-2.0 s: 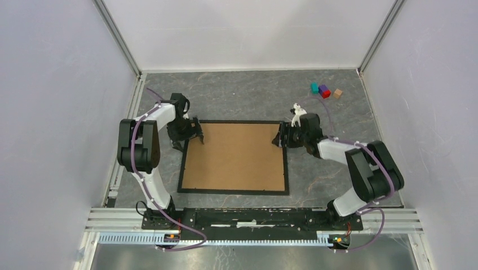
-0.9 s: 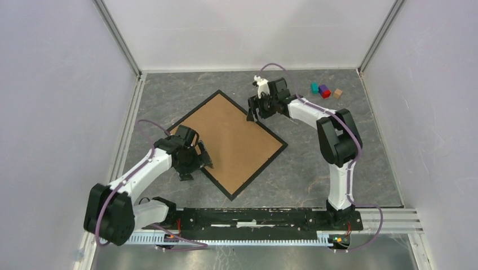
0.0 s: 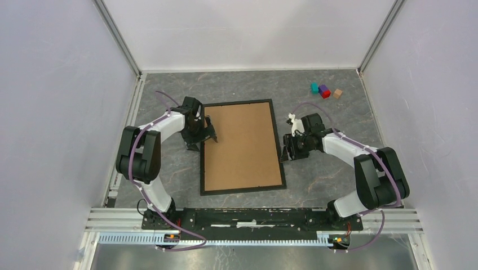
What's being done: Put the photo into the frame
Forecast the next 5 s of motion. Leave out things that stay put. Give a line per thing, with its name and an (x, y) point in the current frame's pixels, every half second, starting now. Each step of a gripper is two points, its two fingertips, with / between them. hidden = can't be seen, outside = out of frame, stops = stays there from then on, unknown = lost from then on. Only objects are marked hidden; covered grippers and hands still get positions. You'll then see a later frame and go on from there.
robot's right gripper: (280, 160)/(289, 159) (280, 162)/(283, 162) (281, 159)/(284, 159) (280, 161)/(282, 161) (280, 161)/(282, 161) (280, 161)/(281, 161) (278, 163)/(281, 163) (271, 159)/(283, 158) (283, 132)/(290, 132) (280, 132)/(283, 132) (283, 129)/(286, 129)

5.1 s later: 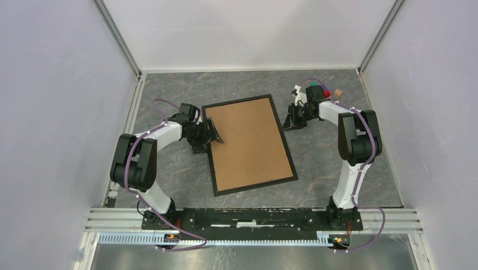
robot's left gripper: (208, 151)/(223, 142) (208, 151)/(223, 142) (208, 151)/(223, 142) (199, 149)/(213, 138) (198, 132)/(210, 123) (201, 133)/(212, 125) stops
robot's right gripper: (282, 129)/(285, 129) (280, 129)/(282, 129) (276, 131)/(282, 131) (271, 119)/(283, 118) (274, 106)/(277, 106) (272, 109)/(274, 109) (274, 108)/(275, 109) (274, 109)/(275, 109) (273, 109)/(274, 109) (272, 108)/(273, 109) (270, 106)/(272, 107)

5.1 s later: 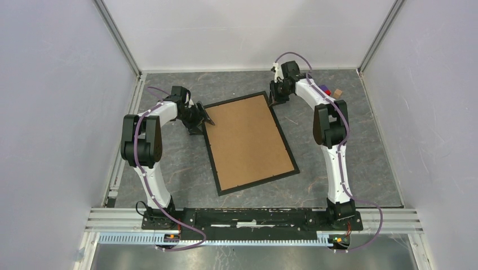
black picture frame with cat photo: (247, 140) (247, 140) (246, 139) (246, 138) (246, 138) (246, 138) (246, 138) (246, 138) (246, 137) (248, 133) (246, 123)
robot's left gripper: (204, 133)/(215, 124) (204, 133)/(214, 124) (201, 136)/(214, 126) (197, 155)/(209, 145) (203, 166)/(213, 156) (204, 168)/(212, 158) (205, 168)/(213, 158) (209, 174)/(217, 161) (216, 171)/(221, 158) (222, 160)/(222, 157) (219, 137)/(219, 135)
robot's right gripper: (269, 106)/(271, 106) (257, 104)/(266, 101) (264, 105)/(279, 96) (255, 177)/(256, 154) (233, 196)/(227, 184) (232, 197)/(229, 189) (230, 190)/(229, 188) (230, 188)/(230, 188) (230, 187)/(230, 187) (230, 182)/(230, 182) (240, 169)/(245, 145)

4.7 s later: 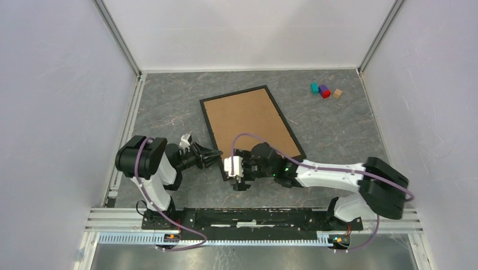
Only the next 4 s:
black picture frame with cat photo: (249, 130) (242, 117) (231, 116) (218, 113) (199, 103) (184, 127) (191, 107) stops
robot's left gripper: (222, 154)/(222, 152) (215, 133)/(216, 130) (205, 130)/(207, 127) (198, 124)/(199, 121) (157, 107)/(172, 90) (140, 112)/(159, 96) (149, 118)/(168, 104) (155, 105)/(177, 98) (135, 73)/(160, 73)
robot's right gripper: (231, 183)/(231, 161) (251, 166)/(257, 144) (249, 152)/(255, 141) (237, 142)/(237, 142) (228, 133)/(229, 131) (227, 130)/(228, 130) (230, 105)/(231, 106) (249, 97)/(267, 91) (300, 113)/(324, 99)

